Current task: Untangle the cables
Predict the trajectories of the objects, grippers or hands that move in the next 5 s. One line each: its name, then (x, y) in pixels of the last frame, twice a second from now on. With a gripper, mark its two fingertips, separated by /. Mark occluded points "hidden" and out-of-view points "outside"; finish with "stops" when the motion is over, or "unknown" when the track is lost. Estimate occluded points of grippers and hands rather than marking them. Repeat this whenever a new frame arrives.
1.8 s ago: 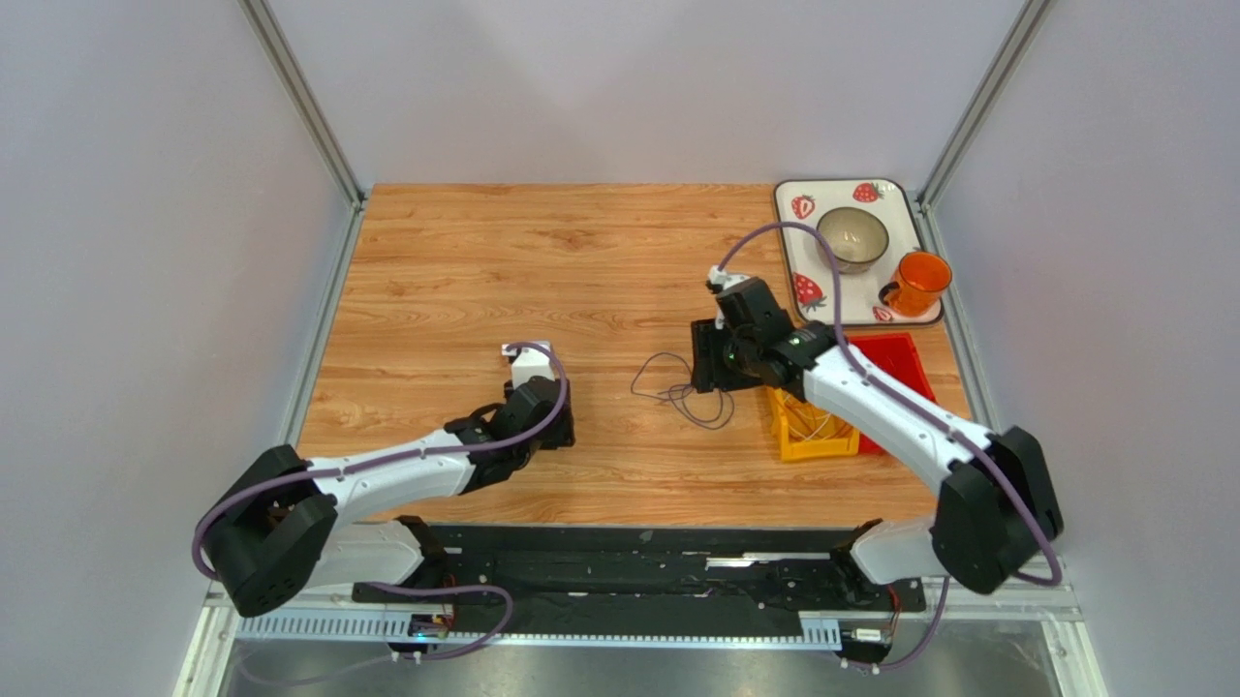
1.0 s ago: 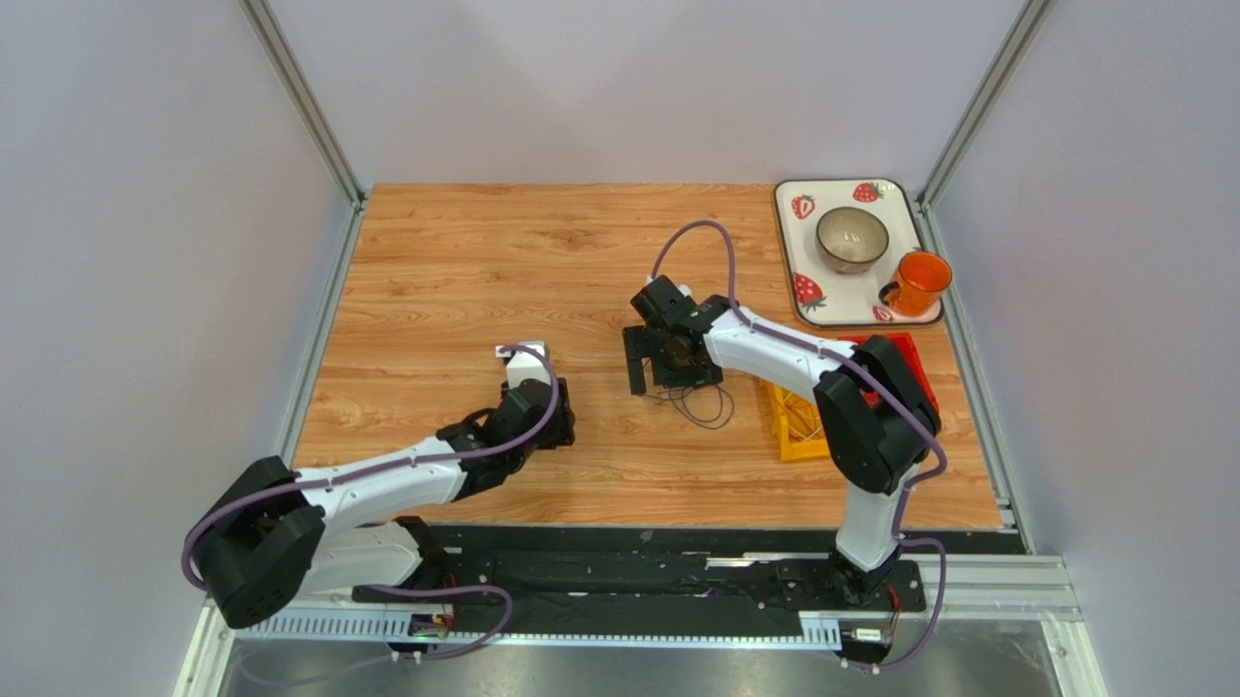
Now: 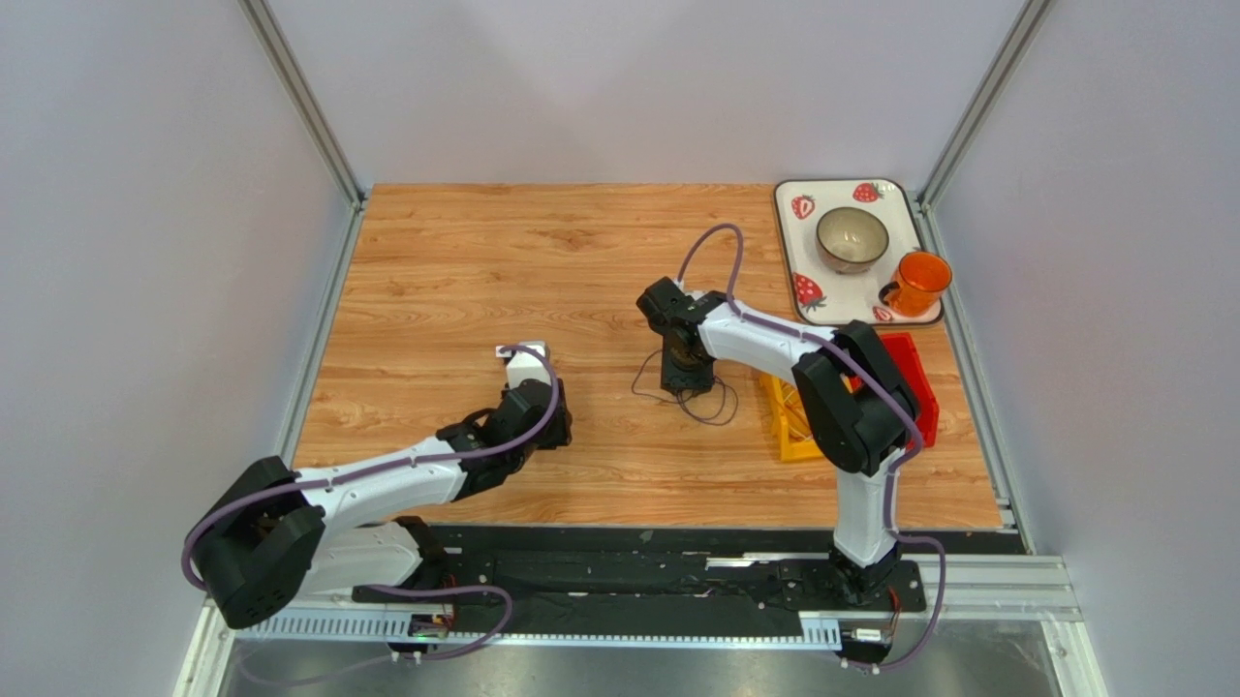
thin dark purple cable: (688, 393) (678, 399) (709, 374) (811, 357) (886, 380) (910, 370) (874, 295) (908, 344) (909, 377) (897, 389) (885, 389)
robot's right gripper: (677, 391)/(692, 392) (682, 388)/(682, 388) (713, 328)/(713, 328) (824, 305)/(824, 305) (921, 333)/(921, 333) (965, 316)/(965, 316) (925, 241)/(925, 241) (928, 297)/(928, 297) (992, 321)/(992, 321) (958, 356)/(958, 356) (893, 345)/(893, 345)

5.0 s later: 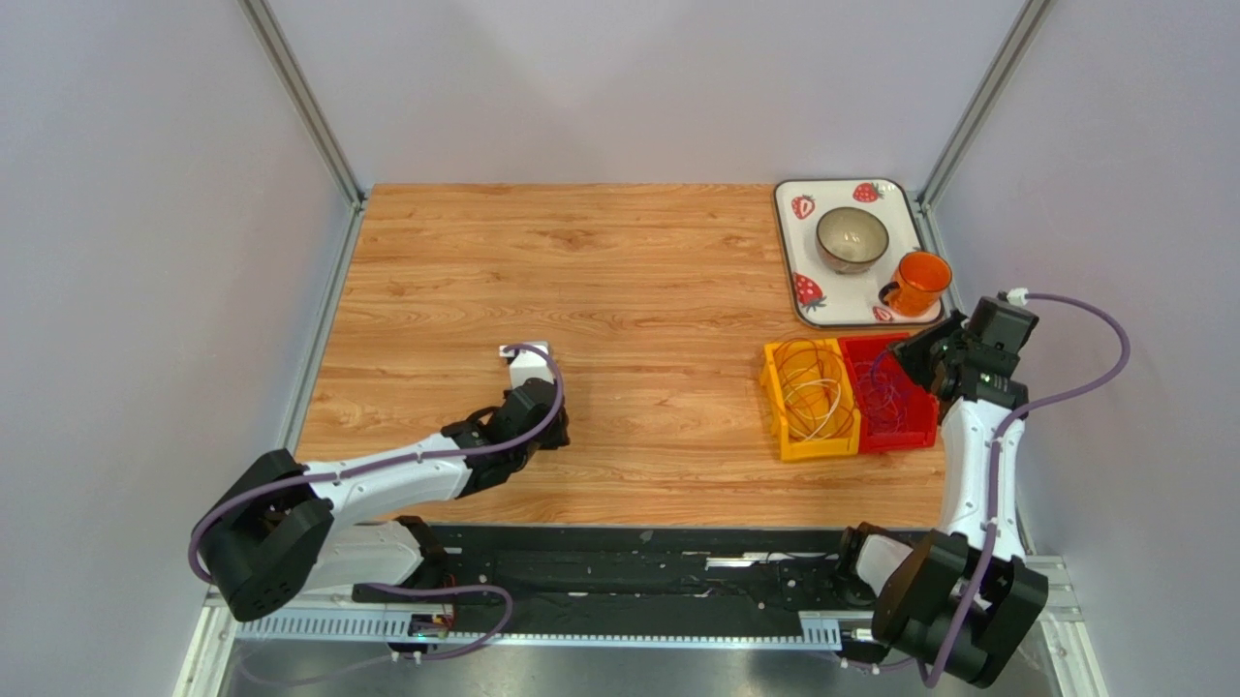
robot's right gripper: (890, 345)/(890, 345) (861, 349)/(861, 349) (871, 365)/(871, 365) (865, 350)/(883, 374) (886, 337)/(887, 339) (864, 404)/(864, 404) (864, 413)/(864, 413) (866, 415)/(866, 415) (845, 435)/(845, 435) (859, 433)/(859, 433) (876, 407)/(876, 407)

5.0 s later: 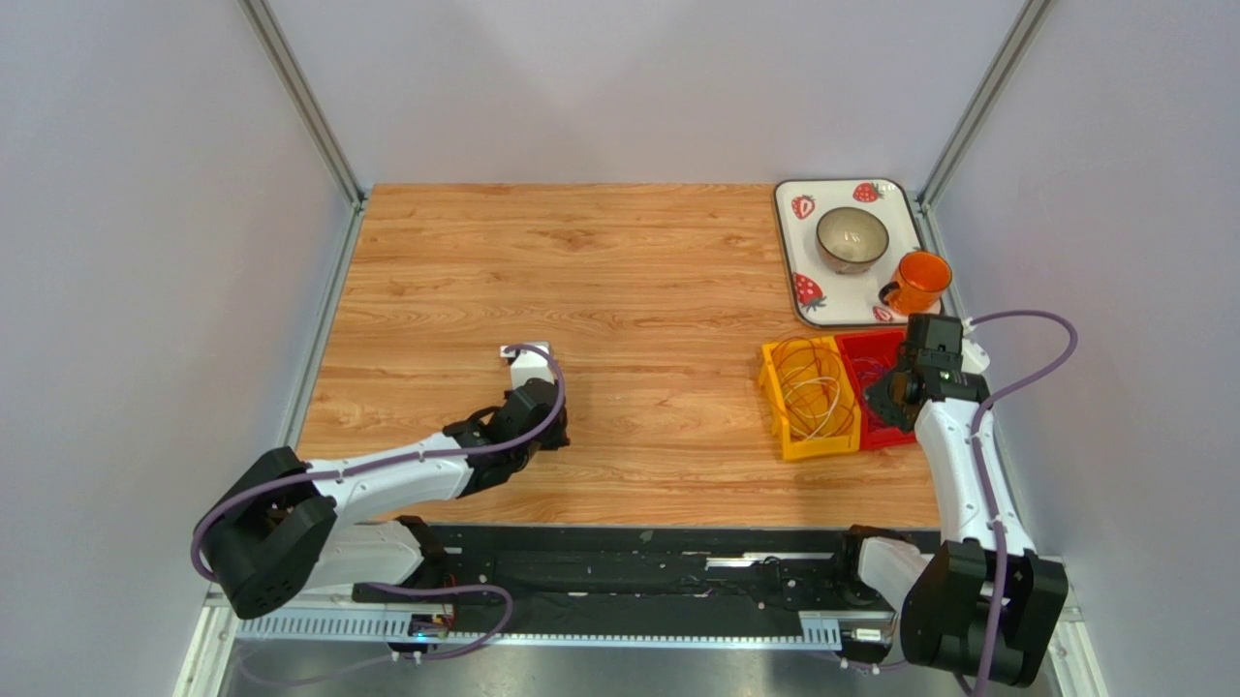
robot's left gripper: (556, 418)/(565, 418) (556, 419)/(564, 419) (556, 420)/(564, 419) (556, 420)/(564, 419) (556, 420)/(564, 419) (556, 420)/(564, 419) (556, 420)/(564, 419) (556, 419)/(565, 419) (534, 416)/(575, 415) stops
robot's right gripper: (876, 408)/(876, 408) (883, 406)/(883, 406) (869, 413)/(869, 413) (865, 417)/(865, 417) (874, 409)/(874, 409) (876, 405)/(876, 405) (866, 386)/(866, 386) (864, 332)/(883, 350) (743, 337)/(787, 349) (685, 397)/(724, 398) (677, 390)/(716, 391)

